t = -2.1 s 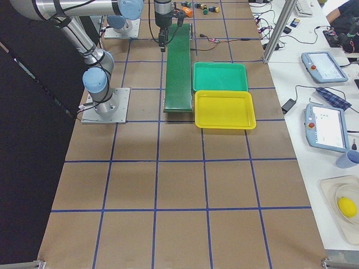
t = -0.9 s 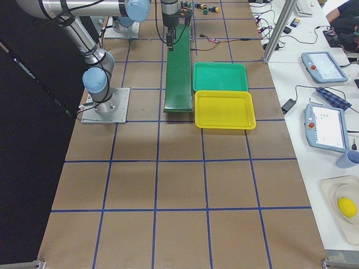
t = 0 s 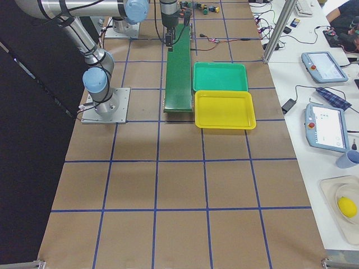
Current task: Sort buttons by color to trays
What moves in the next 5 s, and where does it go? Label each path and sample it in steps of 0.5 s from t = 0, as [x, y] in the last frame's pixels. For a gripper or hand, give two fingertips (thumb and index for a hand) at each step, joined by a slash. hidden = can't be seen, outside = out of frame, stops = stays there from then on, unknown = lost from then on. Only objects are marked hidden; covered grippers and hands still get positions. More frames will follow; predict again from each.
green push button: [186, 4] [186, 3] [186, 2] [186, 1] [183, 12] [180, 21] [180, 26] [179, 30] [179, 32] [179, 33] [179, 35]
robot's left gripper: outside/[186, 0] [187, 4]/[184, 8] [187, 4]/[186, 6] [188, 1]/[187, 3] [186, 11]/[186, 13] [180, 22]/[180, 24] [180, 25]/[180, 28] [187, 13]/[186, 18] [184, 3]/[182, 7] [180, 6]/[177, 10] [181, 10]/[178, 14]
robot's right gripper: [174, 40]/[170, 51] [173, 39]/[170, 50] [173, 39]/[171, 50] [172, 40]/[169, 52] [171, 42]/[168, 53] [171, 42]/[168, 53] [170, 44]/[166, 55] [169, 45]/[166, 56] [168, 45]/[165, 56] [166, 48]/[163, 59] [166, 47]/[163, 58]

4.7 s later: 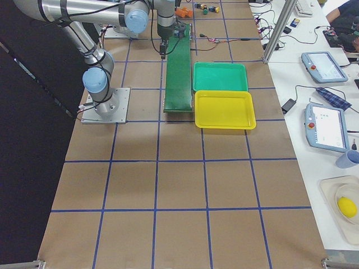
green push button: [179, 34] [179, 36] [179, 37] [179, 39] [179, 40] [179, 41] [179, 43] [179, 45] [179, 46] [179, 48] [179, 50]
orange cylinder: [180, 12] [180, 11] [180, 11] [180, 13] [181, 17] [181, 21] [182, 24] [181, 27] [179, 30] [178, 32] [178, 33]
robot's left gripper: [180, 8]/[177, 11] [182, 11]/[178, 15] [182, 12]/[180, 14] [182, 9]/[180, 11] [180, 16]/[180, 19] [179, 22]/[180, 26] [183, 21]/[182, 24] [181, 25]/[176, 28] [182, 24]/[174, 27] [183, 15]/[175, 19] [184, 3]/[179, 6]

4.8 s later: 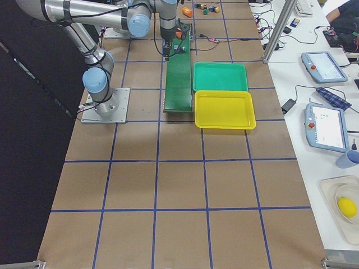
green push button: [179, 49] [179, 51] [179, 53] [179, 55] [179, 56] [179, 58] [179, 60] [179, 62] [179, 64] [179, 66] [185, 63]
orange cylinder: [178, 33] [178, 34] [178, 36] [178, 37] [178, 39] [178, 41] [179, 43] [179, 44] hidden hidden hidden
orange cylinder: [187, 12] [187, 12] [188, 12] [187, 12] [185, 16] [182, 20] [179, 22] hidden hidden hidden hidden
robot's left gripper: [183, 6]/[177, 10] [191, 1]/[185, 4] [192, 8]/[186, 11] [191, 13]/[185, 16] [190, 11]/[186, 13] [188, 15]/[183, 17] [180, 25]/[174, 26] [184, 24]/[173, 26] [186, 9]/[177, 12] [189, 2]/[182, 4] [197, 1]/[191, 5]
robot's right gripper: [170, 49]/[167, 60] [170, 49]/[167, 60] [171, 50]/[168, 61] [172, 50]/[169, 61] [171, 51]/[168, 62] [171, 52]/[167, 63] [170, 56]/[167, 66] [176, 55]/[175, 65] [182, 58]/[181, 68] [181, 60]/[180, 69] [180, 63]/[179, 73]

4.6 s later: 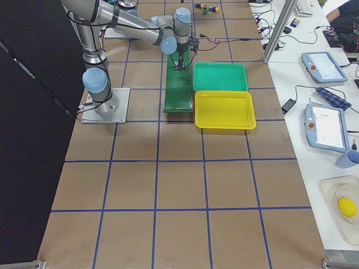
green push button: [179, 66] [185, 63] [191, 59] [197, 56] [203, 61] [209, 68] [212, 71] stops
orange cylinder: hidden hidden hidden [179, 52] [179, 54] [179, 55] [179, 57] [179, 58] [179, 60] [179, 61] [179, 63]
robot's left gripper: [190, 1]/[184, 4] [197, 2]/[192, 6] [197, 6]/[194, 9] [198, 7]/[197, 9] [196, 7]/[195, 8] [188, 14]/[188, 16] [181, 24]/[181, 26] [178, 25]/[178, 29] [185, 9]/[185, 15] outside/[199, 3] [207, 2]/[206, 7]
robot's right gripper: [181, 60]/[180, 70] [180, 64]/[179, 73] [180, 67]/[179, 71] [196, 57]/[195, 62] [210, 56]/[210, 61] [210, 54]/[210, 63] [197, 51]/[196, 62] [191, 51]/[190, 61] [190, 51]/[189, 61] [189, 51]/[188, 61] [187, 52]/[186, 62]

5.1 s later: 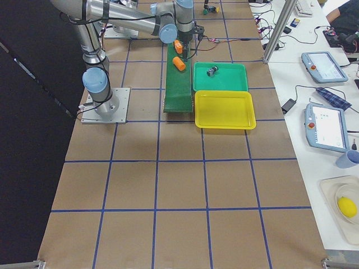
orange cylinder: [179, 64] [179, 66] [179, 67] [179, 69] [179, 71] [179, 73] [179, 75] [179, 77] [179, 79] [179, 80] [179, 82]
orange cylinder: [178, 47] [178, 48] [178, 50] [178, 51] [178, 53] [178, 54] [178, 56] [178, 58] [178, 60] [178, 62] [178, 64]
robot's left gripper: [207, 4]/[206, 9] [207, 6]/[206, 11] [208, 5]/[207, 10] [208, 7]/[207, 12] [207, 9]/[206, 13] [204, 6]/[203, 10] [193, 11]/[194, 15] [183, 23]/[183, 28] [181, 25]/[181, 32] [194, 7]/[196, 13] outside/[211, 2]

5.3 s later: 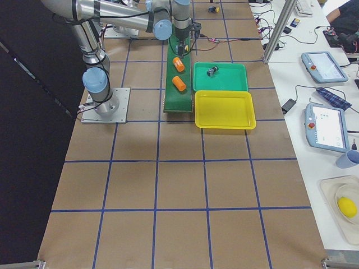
orange cylinder: [179, 83] [179, 86] [179, 88] [179, 90] [179, 92] [179, 95] [179, 97] [179, 99] [179, 101] [179, 104] [179, 108]
orange cylinder: [178, 64] [178, 66] [178, 68] [178, 70] [178, 72] [178, 74] [178, 76] [178, 78] [178, 81] [179, 83] [179, 85]
yellow push button: [183, 48] [183, 50] [183, 52] [183, 53] [183, 55] [184, 56] [191, 55] [203, 71] [217, 94] [225, 107] [225, 107]
yellow push button: [214, 10] [211, 10] [209, 10] [208, 10] hidden hidden hidden hidden hidden [179, 33] [179, 35]
human hand: outside outside outside outside outside outside outside outside outside [329, 12]/[322, 12] [317, 7]/[312, 6]
robot's left gripper: outside/[212, 4] [214, 7]/[213, 12] [214, 11]/[213, 14] [201, 12]/[201, 13] [191, 17]/[190, 20] [181, 26]/[181, 29] [181, 26]/[182, 31] [188, 9]/[190, 15] outside outside outside
robot's right gripper: [184, 48]/[182, 58] [186, 47]/[184, 58] [187, 46]/[185, 56] [184, 46]/[183, 57] [183, 49]/[181, 59] [182, 55]/[180, 60] [186, 54]/[185, 58] [210, 67]/[209, 71] [224, 89]/[222, 96] [215, 74]/[211, 85] [195, 48]/[192, 59]

